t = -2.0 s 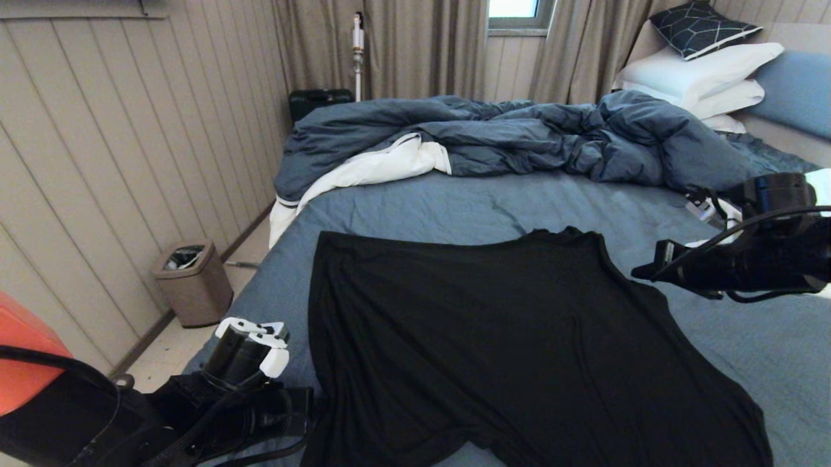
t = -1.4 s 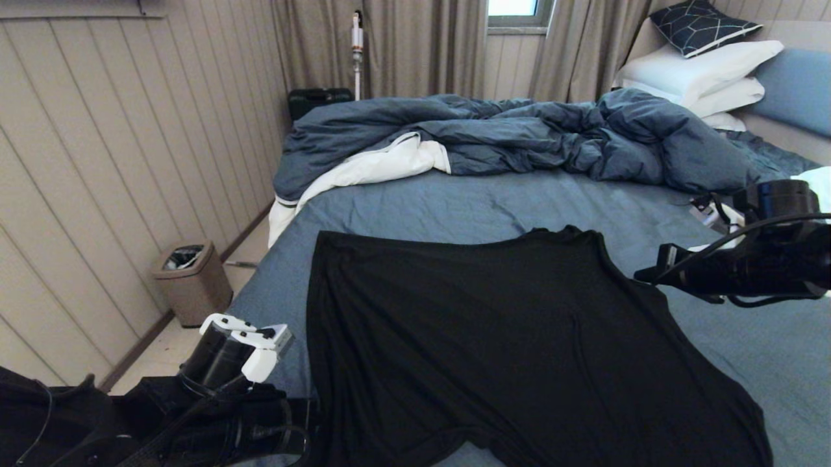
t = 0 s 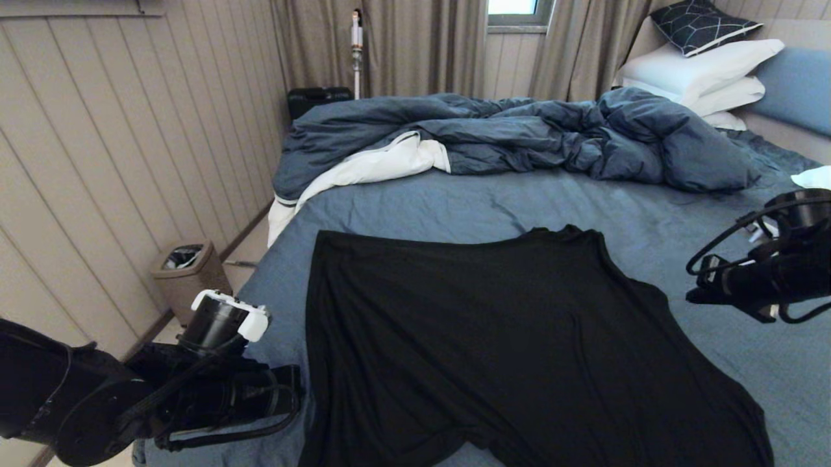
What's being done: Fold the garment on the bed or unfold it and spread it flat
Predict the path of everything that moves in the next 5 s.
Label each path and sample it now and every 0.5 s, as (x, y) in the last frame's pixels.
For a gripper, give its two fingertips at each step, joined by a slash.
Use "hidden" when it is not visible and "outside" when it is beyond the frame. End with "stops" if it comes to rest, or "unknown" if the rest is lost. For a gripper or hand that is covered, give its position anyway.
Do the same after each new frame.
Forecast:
black shirt: (515, 366) (515, 366) (518, 366) (519, 366) (518, 366) (515, 367) (510, 369) (501, 371) (494, 372) stops
robot's left gripper: (293, 403)/(295, 403) (279, 404)/(314, 396) (293, 419)/(345, 408) (309, 422)/(346, 415) (330, 422)/(331, 422) (317, 419)/(318, 419) (285, 442)/(286, 442) (265, 432)/(267, 432) (245, 437)/(246, 437) (229, 419)/(265, 425) (153, 368)/(189, 368)
robot's right gripper: (685, 303)/(687, 304) (693, 309)/(695, 310) (686, 313)/(688, 314) (685, 317)/(687, 317) (684, 315)/(686, 316) (684, 317)/(686, 318) (682, 320)/(684, 321) (678, 321)/(680, 322) (676, 321)/(678, 322) (679, 319)/(680, 320) (710, 284)/(712, 285)

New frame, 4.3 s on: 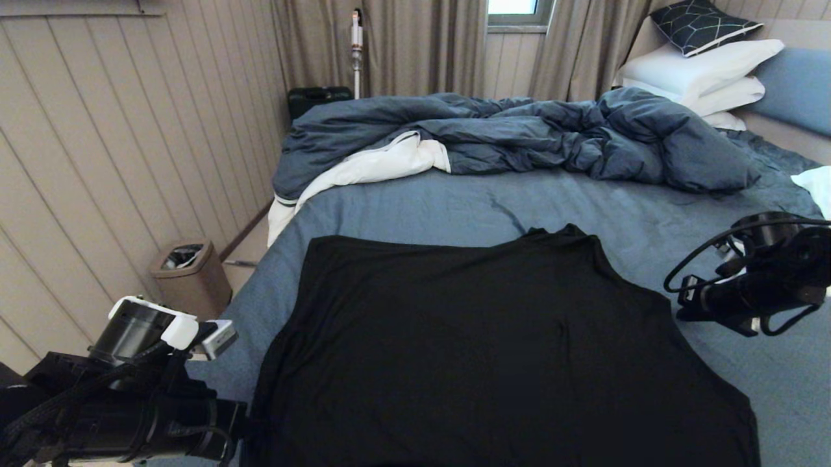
robot's left gripper: (237, 432)/(258, 436) (205, 391)/(255, 396) (60, 397)/(62, 397) outside outside outside stops
robot's right gripper: (677, 321)/(679, 322) (686, 308)/(688, 309) (773, 282)/(776, 283) outside outside outside outside outside outside stops

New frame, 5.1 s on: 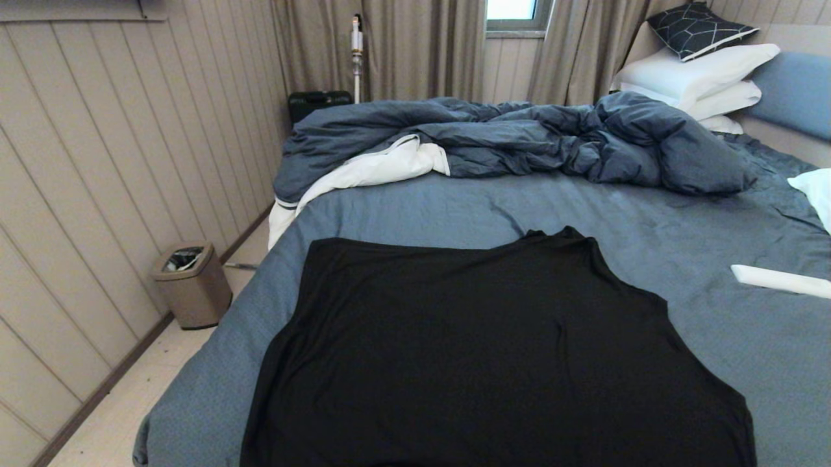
robot's left gripper: outside outside outside outside outside outside outside outside outside (87, 344)/(89, 343) (214, 408)/(215, 408)
robot's right gripper: outside outside outside outside outside outside outside outside outside (781, 332)/(784, 332) (768, 375)/(770, 376)

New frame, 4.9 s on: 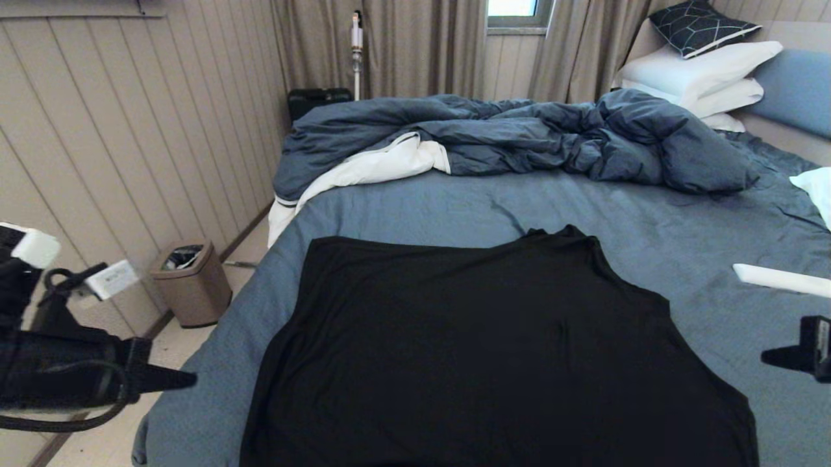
robot's left gripper: (189, 394)/(190, 393) (229, 411)/(248, 405) (229, 415)/(269, 401) (254, 416)/(301, 400) (280, 411)/(295, 406) (285, 409)/(286, 409) (286, 407)/(287, 407) (286, 406)/(288, 405) (286, 406)/(288, 406) (281, 408)/(282, 408) (279, 386)/(280, 386)
robot's right gripper: (762, 364)/(764, 365) (784, 375)/(786, 376) (783, 370)/(786, 372) (782, 373)/(784, 374) (778, 376)/(780, 378) (760, 382)/(781, 391) (727, 398)/(781, 421) (708, 419)/(773, 447) (713, 426)/(754, 443) (739, 427)/(742, 428) (748, 382)/(750, 383)

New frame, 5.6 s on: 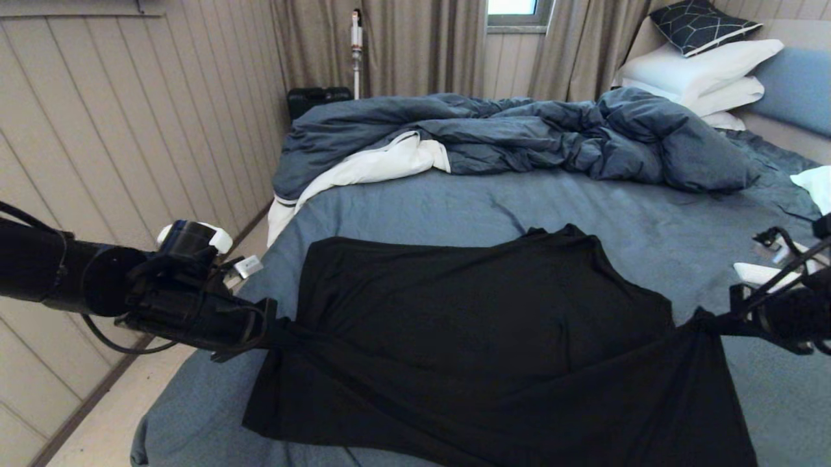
robot's left gripper: (290, 354)/(291, 354) (298, 343)/(299, 342) (288, 351)/(305, 343) (265, 343)/(302, 325) (224, 372)/(271, 348) (219, 424)/(271, 401) (249, 437)/(302, 420) (268, 430)/(297, 421) (281, 427)/(282, 426) stops
robot's right gripper: (699, 330)/(701, 331) (651, 326)/(652, 327) (639, 328)/(659, 337) (647, 314)/(688, 332) (682, 322)/(736, 345) (710, 332)/(772, 361) (705, 337)/(768, 366) (701, 342)/(764, 372) (698, 372)/(762, 401) (705, 442)/(771, 461) outside

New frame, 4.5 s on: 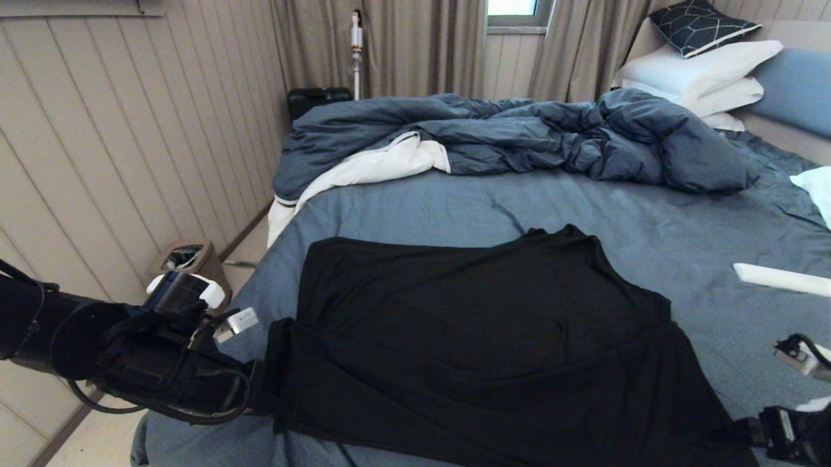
black shirt: (504, 350) (504, 350) (504, 350) (504, 350) (506, 347) (516, 337) (523, 331) stops
robot's left gripper: (281, 423)/(282, 423) (282, 424)/(283, 423) (282, 423)/(283, 423) (283, 420)/(284, 419) (283, 412)/(284, 412) (285, 366)/(286, 365) (281, 347)/(282, 346) (283, 352)/(284, 352) (284, 359)/(285, 358) stops
robot's right gripper: (705, 447)/(772, 464) outside outside outside outside (720, 402)/(722, 403) (687, 347)/(689, 347) (676, 342)/(678, 343) (648, 327)/(663, 336) (648, 317)/(682, 338) (689, 316)/(733, 345)

